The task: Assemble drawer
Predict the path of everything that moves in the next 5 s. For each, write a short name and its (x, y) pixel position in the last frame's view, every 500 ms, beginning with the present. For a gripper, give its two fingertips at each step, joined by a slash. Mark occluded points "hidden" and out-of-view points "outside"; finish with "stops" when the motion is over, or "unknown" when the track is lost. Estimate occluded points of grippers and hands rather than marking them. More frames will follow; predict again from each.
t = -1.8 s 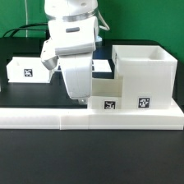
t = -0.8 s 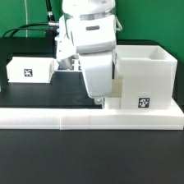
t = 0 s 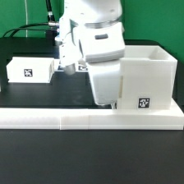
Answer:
gripper: (103, 105)/(98, 87) (69, 83)/(68, 72) (59, 73)/(63, 64) (45, 68)/(60, 62) (39, 64)/(61, 59) (39, 60)/(65, 58) (37, 60)/(64, 58) (39, 60)/(64, 59) (40, 67)/(64, 66) (38, 73)/(62, 71) (45, 72)/(55, 72)

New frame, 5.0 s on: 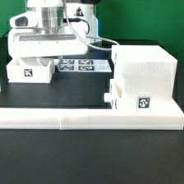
white drawer with knob: (30, 70) (31, 70) (35, 65) (43, 59) (50, 62) (59, 67) (69, 71) (77, 72) (84, 74) (90, 76) (94, 78)
gripper: (45, 72)/(55, 72) (49, 72)/(50, 72) (53, 69)/(54, 69) (64, 57)/(66, 57) (65, 62)/(66, 62) (68, 65)/(69, 64) (69, 68)/(69, 67) (69, 68)/(69, 67) (76, 70)/(76, 70) (79, 72)/(79, 72) (84, 75)/(84, 74)

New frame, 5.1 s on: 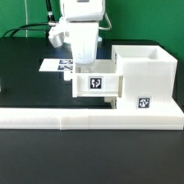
white drawer with knob: (95, 78) (95, 78) (98, 79) (101, 80) (102, 80) (101, 81) (101, 81) (101, 81) (102, 81) (102, 81) (105, 80)
gripper: (84, 75)/(84, 74) (84, 75)/(84, 74) (87, 75)/(87, 75) (89, 76)/(89, 75) (92, 76)/(92, 75) (92, 79)/(91, 73) (91, 74)/(90, 64) (68, 52)/(69, 44) (54, 65)/(54, 55) (59, 80)/(60, 67) (79, 84)/(81, 71)

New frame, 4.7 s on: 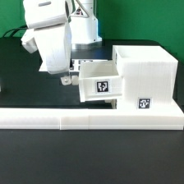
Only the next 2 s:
white drawer with knob: (102, 81) (107, 80) (112, 79) (121, 79) (134, 79)
gripper: (66, 82)/(67, 69) (84, 85)/(87, 72) (87, 85)/(91, 71) (86, 86)/(88, 71) (103, 89)/(100, 73)

